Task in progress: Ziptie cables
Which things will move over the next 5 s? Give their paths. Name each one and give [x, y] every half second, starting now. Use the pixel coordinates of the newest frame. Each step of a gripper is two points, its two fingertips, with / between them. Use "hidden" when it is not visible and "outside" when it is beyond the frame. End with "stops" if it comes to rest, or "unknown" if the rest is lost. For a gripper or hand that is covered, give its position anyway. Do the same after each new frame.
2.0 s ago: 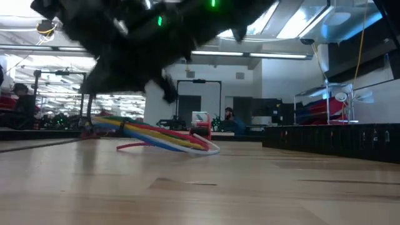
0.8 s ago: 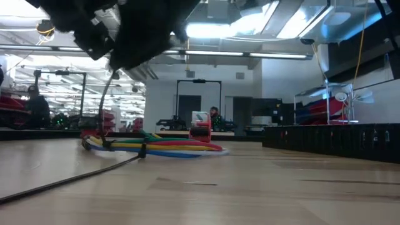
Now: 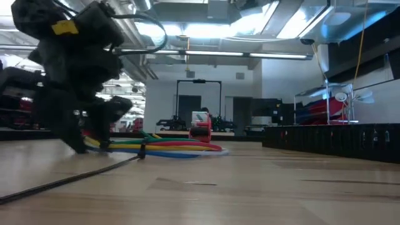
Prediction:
multicolored cable bundle: [153, 147] [159, 131] [151, 78] [147, 71] [144, 75] [143, 75] [142, 75] [137, 75] [117, 75] [119, 45] [123, 31]
black slotted cable duct: [334, 141] [334, 141] [334, 141] [334, 141] [334, 141] [325, 138] [301, 132] [279, 129] [267, 136] [262, 139] [262, 139]
robot's left gripper: [105, 153]/[83, 153] [100, 120]/[98, 119] [88, 16]/[87, 12] [87, 16]/[85, 14] [81, 17]/[80, 15] [81, 16]/[79, 14] [80, 16]/[78, 13] [69, 12]/[67, 9] [39, 3]/outside outside outside
robot's right gripper: outside outside [243, 7]/[248, 9] [235, 36]/[243, 41] [278, 94]/[287, 96] [291, 131]/[304, 133] [236, 118]/[237, 118] [206, 115]/[207, 116] [179, 91]/[183, 97] [137, 9]/[147, 25] outside/[119, 13]

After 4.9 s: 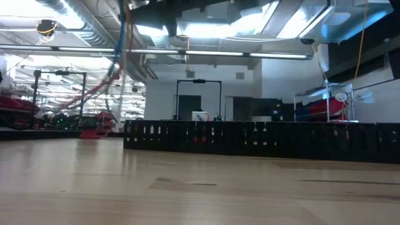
multicolored cable bundle: [122, 34] [126, 19] [186, 53] [225, 53] [263, 54] [289, 64] [277, 99] [273, 110] stops
robot's left gripper: outside outside outside [130, 20]/[128, 18] [179, 54]/[177, 52] [182, 71]/[181, 70] [165, 110]/[164, 109] [167, 122]/[165, 122] [172, 96]/[165, 94] [179, 108]/[174, 106] [164, 129]/[160, 128]
robot's right gripper: outside/[120, 8] [112, 2]/[117, 11] outside [266, 14]/[266, 14] [359, 22]/[358, 23] [356, 83]/[355, 83] [308, 120]/[308, 120] [306, 136]/[306, 136] [295, 134]/[295, 134] [297, 132]/[293, 134] [295, 106]/[289, 110]

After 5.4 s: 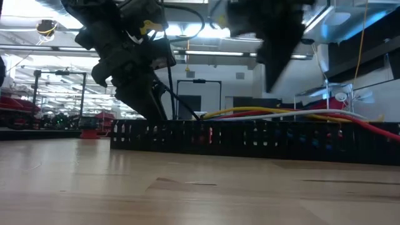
multicolored cable bundle: [272, 119] [272, 127] [272, 135] [272, 137] [272, 137] [272, 137] [272, 139] [273, 140] [275, 140] stops
robot's left gripper: [166, 128]/[162, 127] [167, 128]/[163, 127] [167, 128]/[163, 127] [168, 111]/[164, 109] [143, 80]/[137, 76] [139, 78]/[132, 74] [132, 87]/[126, 83] [131, 88]/[127, 82] [132, 88]/[130, 82] stops
robot's right gripper: [276, 78]/[272, 86] [207, 114]/[208, 115] [211, 117]/[212, 117] [226, 54]/[226, 55] [271, 3]/[271, 4] [362, 6]/[360, 9] [399, 104]/[399, 104] [392, 112]/[392, 112] [387, 72]/[387, 72] [399, 106]/[399, 106] outside

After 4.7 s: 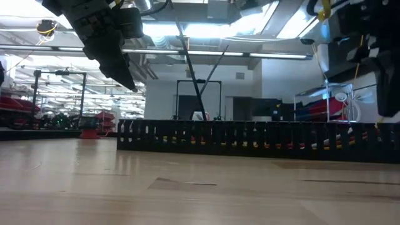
multicolored cable bundle: [275, 141] [277, 142] [277, 142] [277, 142] [277, 142] [277, 142] [277, 142] [277, 142] [277, 142] [209, 141] [200, 144]
black slotted cable duct: [259, 139] [260, 139] [260, 139] [260, 139] [260, 139] [260, 139] [260, 139] [260, 139] [260, 139] [206, 137] [194, 140]
robot's left gripper: [133, 88]/[131, 83] [133, 88]/[131, 83] [133, 89]/[131, 83] [134, 88]/[132, 83] [134, 88]/[132, 83] [134, 88]/[132, 83] [134, 89]/[132, 83] [154, 76]/[151, 70] [164, 132]/[160, 132] [101, 134]/[101, 134] [91, 127]/[81, 128]
robot's right gripper: [392, 110]/[392, 110] [387, 99]/[387, 99] [366, 114]/[366, 114] outside [391, 93]/[391, 93] outside outside [399, 75]/[399, 75] [398, 71]/[397, 71] outside outside

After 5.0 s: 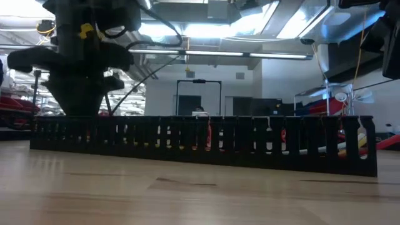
long black duct cover: hidden hidden hidden [356, 204] hidden hidden hidden hidden hidden [356, 9] [353, 9]
robot's left gripper: [91, 127]/[81, 128] [92, 71]/[76, 63] [70, 31]/[49, 11] [71, 30]/[57, 12] [89, 11]/outside outside outside outside outside outside outside

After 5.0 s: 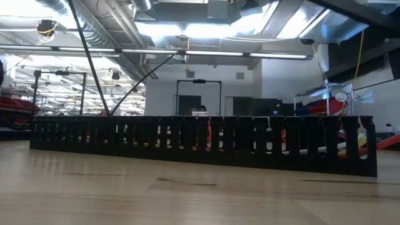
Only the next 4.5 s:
long black duct cover: [353, 9] [294, 11] [295, 10] [296, 12] [300, 11] [299, 11] [294, 16] [315, 15] [338, 11] [342, 9]
robot's left gripper: outside outside outside outside outside outside outside [154, 31]/[153, 24] [169, 80]/[165, 74] [171, 121]/[166, 120]

